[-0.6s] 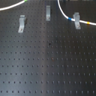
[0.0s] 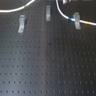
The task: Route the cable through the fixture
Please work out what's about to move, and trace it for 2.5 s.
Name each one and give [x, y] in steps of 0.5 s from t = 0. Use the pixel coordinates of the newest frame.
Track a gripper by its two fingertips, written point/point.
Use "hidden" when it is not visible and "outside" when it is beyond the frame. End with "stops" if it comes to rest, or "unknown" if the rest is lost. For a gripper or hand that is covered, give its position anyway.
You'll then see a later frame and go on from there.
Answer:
white cable with colored bands: [57, 3] [54, 3] [48, 1] [48, 4] [48, 7] [48, 7]
robot gripper: outside outside outside [42, 3]/[41, 1] [41, 6]/[41, 4] [43, 8]/[43, 5]

